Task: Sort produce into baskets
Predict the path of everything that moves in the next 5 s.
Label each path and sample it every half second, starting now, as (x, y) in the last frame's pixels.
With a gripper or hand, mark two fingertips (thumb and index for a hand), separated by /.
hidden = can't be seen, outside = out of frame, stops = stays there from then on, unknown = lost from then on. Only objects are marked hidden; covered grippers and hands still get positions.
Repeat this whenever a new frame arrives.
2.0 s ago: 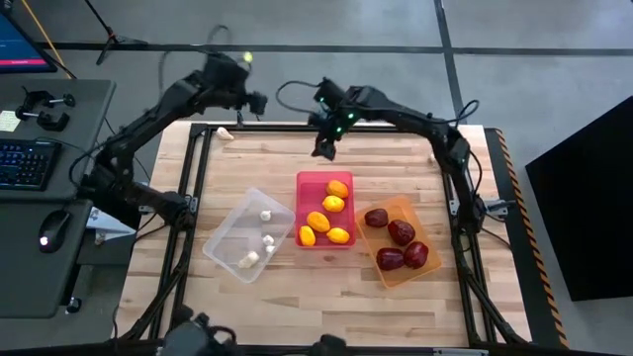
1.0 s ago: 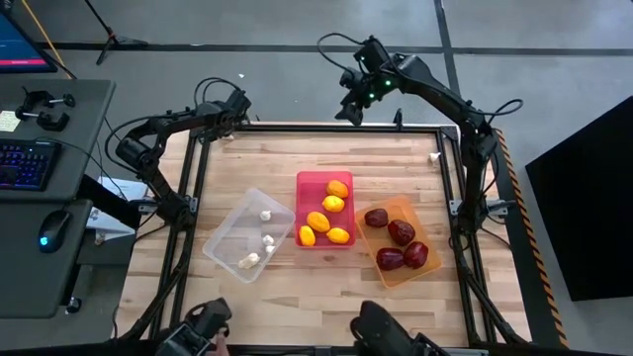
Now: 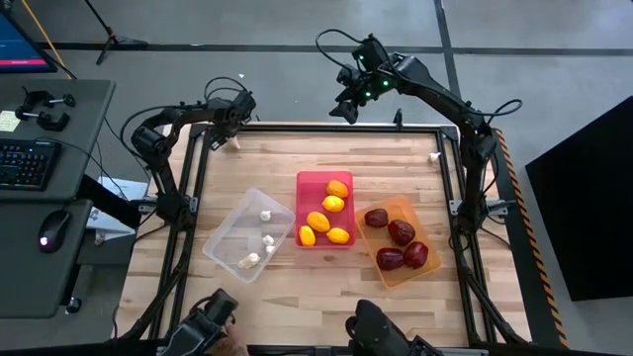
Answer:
elongated white garlic: (233, 140) (236, 143) (237, 143) (240, 149) (247, 151) hidden hidden hidden hidden hidden hidden
human hand: (217, 339)/(230, 318) (221, 343)/(234, 325) (224, 349)/(233, 334) outside outside outside outside outside outside outside outside
robot's left gripper: (221, 137)/(229, 130) (227, 139)/(236, 133) (227, 132)/(237, 127) (231, 146)/(241, 141) (241, 148)/(247, 146) (264, 152)/(270, 156) (255, 221)/(258, 229) (254, 225)/(256, 238) (256, 222)/(260, 236) (257, 219)/(265, 228) (257, 216)/(266, 224)
robot's right gripper: (330, 114)/(336, 102) (330, 113)/(336, 101) (330, 112)/(336, 100) (330, 112)/(336, 100) (330, 112)/(336, 100) (338, 125)/(343, 113) (341, 166)/(347, 155) (350, 192)/(362, 176) (407, 171)/(426, 170) (426, 151)/(440, 161) (427, 158)/(437, 165)

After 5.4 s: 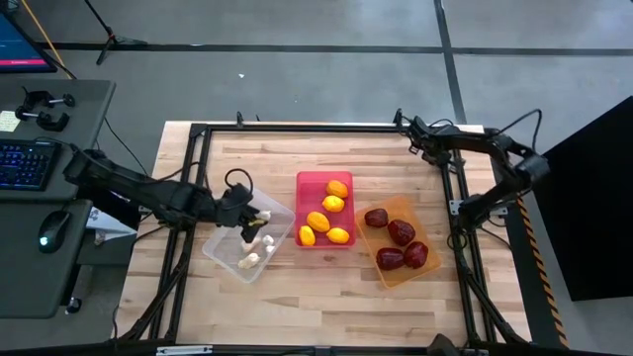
small white garlic bulb: hidden hidden hidden (262, 231) (257, 227) (252, 223) (247, 219) stops
robot's left gripper: (260, 212)/(267, 222) (243, 162)/(252, 174) (233, 151)/(242, 163) (241, 169)/(246, 181) (250, 193)/(252, 205) (251, 184)/(252, 195) (247, 190)/(247, 199) stops
robot's right gripper: (435, 160)/(438, 161) (370, 159)/(374, 159) (292, 215)/(294, 214) (263, 228)/(270, 220) (321, 227)/(329, 213) (358, 225)/(366, 214) (362, 230)/(371, 220) (378, 237)/(387, 225) (392, 232)/(398, 226) (362, 214)/(365, 209) (385, 202)/(385, 202)

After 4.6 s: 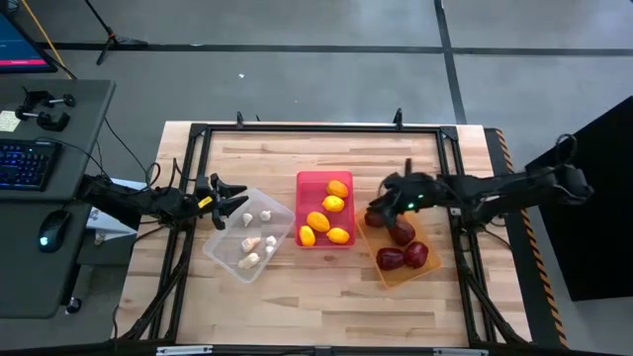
robot's right gripper: (365, 210)/(367, 206) (386, 201)/(386, 201) stops

